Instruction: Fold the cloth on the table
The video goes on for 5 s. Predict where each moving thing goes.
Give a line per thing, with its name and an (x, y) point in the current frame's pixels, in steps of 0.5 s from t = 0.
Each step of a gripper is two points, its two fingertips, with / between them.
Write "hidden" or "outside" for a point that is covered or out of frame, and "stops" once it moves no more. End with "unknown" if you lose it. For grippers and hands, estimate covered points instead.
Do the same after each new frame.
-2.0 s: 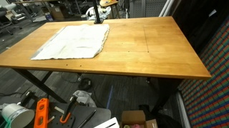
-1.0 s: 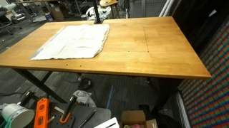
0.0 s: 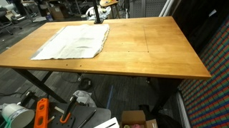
white cloth: (74, 42) (74, 42) (74, 42) (74, 42) (74, 42) (74, 42) (74, 42) (74, 42) (73, 42) (71, 42) (70, 41)
gripper: (45, 16)/(25, 15) (71, 30)/(56, 28) (86, 41)/(71, 37) (90, 49)/(76, 45) (95, 51)/(82, 46) (100, 52)/(88, 47) (99, 54)/(91, 50) (94, 53)/(93, 52) (92, 52)/(91, 51) (87, 48)/(85, 47) (79, 45)/(77, 45)

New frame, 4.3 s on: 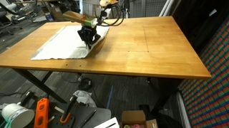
white cloth: (72, 42) (70, 42) (69, 41) (68, 41) (67, 41) (65, 41) (64, 41) (63, 41) (62, 41) stops
gripper: (90, 50)/(88, 49) (83, 47)/(81, 46) (75, 44)/(73, 44) (69, 44)/(68, 43) (62, 43)/(60, 43) (55, 43)/(53, 42) (50, 41)/(49, 40) (49, 37)/(47, 37) (42, 40)/(40, 40) (40, 44)/(38, 44) (40, 48)/(38, 48)

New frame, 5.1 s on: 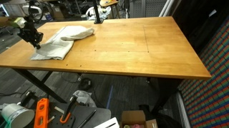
gripper: (39, 49)/(37, 48) (36, 52)/(34, 52) (39, 42)/(27, 42) (53, 20)/(39, 16) (74, 20)/(62, 16) (84, 25)/(74, 20) (90, 29)/(80, 24) (87, 34)/(77, 29) (83, 38)/(73, 33) (76, 40)/(68, 35) (72, 39)/(70, 38)

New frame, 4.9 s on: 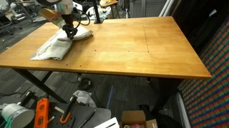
gripper: (72, 39)/(69, 37) (72, 36)/(71, 35) (70, 31)/(69, 31) (60, 30)/(58, 30) (53, 36)/(47, 35) (52, 46)/(35, 44) (51, 51)/(34, 48) (56, 52)/(44, 51) (58, 54)/(55, 54) (60, 55)/(58, 55) (59, 58)/(57, 58)

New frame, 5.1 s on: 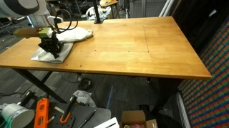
gripper: (59, 58)/(57, 58) (60, 56)/(58, 56) (64, 40)/(63, 40) (72, 22)/(67, 21) (83, 22)/(74, 20) (90, 27)/(82, 24) (92, 33)/(85, 30) (91, 35)/(88, 34) (89, 34)/(88, 33) (82, 26)/(80, 25) (70, 23)/(68, 23)

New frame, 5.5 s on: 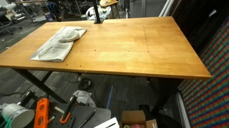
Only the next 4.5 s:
gripper: (61, 22)/(60, 22) (58, 24)/(55, 23) (66, 28)/(59, 29) (68, 30)/(61, 31) (70, 28)/(64, 30) (75, 28)/(70, 30) (78, 31)/(74, 32) (77, 32)/(76, 32) (75, 27)/(74, 28) (68, 25)/(68, 25)

